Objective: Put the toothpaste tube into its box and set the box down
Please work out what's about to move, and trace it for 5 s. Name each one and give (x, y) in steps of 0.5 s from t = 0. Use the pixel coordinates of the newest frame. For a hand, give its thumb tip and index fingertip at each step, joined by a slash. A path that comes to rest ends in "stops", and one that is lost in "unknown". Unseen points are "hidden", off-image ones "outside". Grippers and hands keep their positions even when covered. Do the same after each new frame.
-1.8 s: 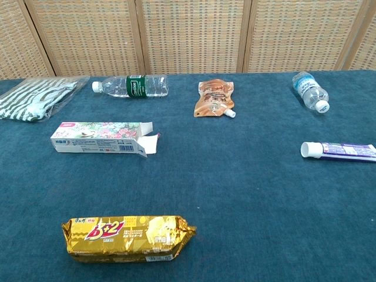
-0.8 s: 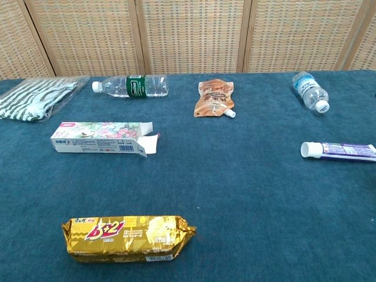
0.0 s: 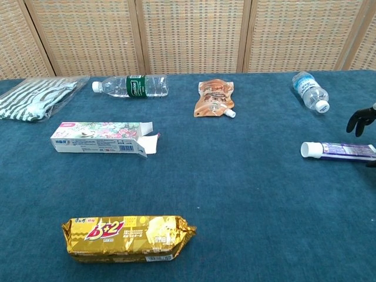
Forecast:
purple toothpaste tube: (340, 152) (340, 152) (339, 151) (342, 139) (350, 131) (362, 128) (370, 124) (371, 120) (374, 106) (375, 79) (374, 64)
floral toothpaste box: (100, 137) (100, 137) (100, 137) (100, 137) (100, 137) (100, 137) (100, 137) (107, 125) (135, 102) (190, 79) (226, 81)
left robot hand: outside outside outside outside (52, 126)/(91, 70) (70, 136)/(106, 87) (93, 156)/(125, 113) (109, 141)/(132, 105) (140, 117)/(160, 84) (193, 96)/(217, 61) (229, 98)/(255, 62)
right robot hand: (366, 165)/(348, 132) (356, 163)/(343, 139) (345, 159)/(341, 144) (350, 147)/(345, 131) (362, 139)/(354, 123) (373, 136)/(368, 119) (375, 132)/(375, 115) (375, 127)/(375, 109) (375, 124)/(375, 106) outside outside

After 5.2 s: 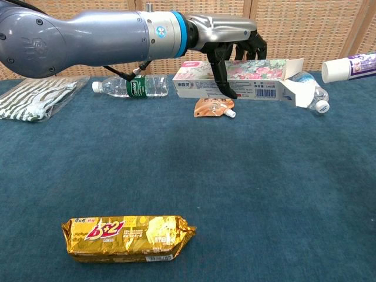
purple toothpaste tube: (372, 65) (357, 71) (348, 70) (339, 65) (338, 56) (341, 46) hidden hidden hidden hidden hidden
floral toothpaste box: (234, 80) (244, 79) (249, 80) (259, 80) (274, 85) (292, 97) (283, 76) (243, 72) (163, 92) (137, 128) (137, 147)
left robot hand: (236, 98)/(263, 61) (248, 98)/(274, 59) (253, 99)/(277, 61) (266, 97)/(285, 59) (286, 99)/(292, 60) (307, 104)/(298, 68) (298, 76)/(278, 46) (255, 75)/(246, 41) (170, 104)/(181, 69) (134, 133)/(159, 97) (93, 121)/(118, 64)
right robot hand: outside (375, 80)/(367, 58) (361, 77)/(351, 59) (356, 70)/(345, 53) (357, 61)/(345, 45) outside outside outside outside outside outside

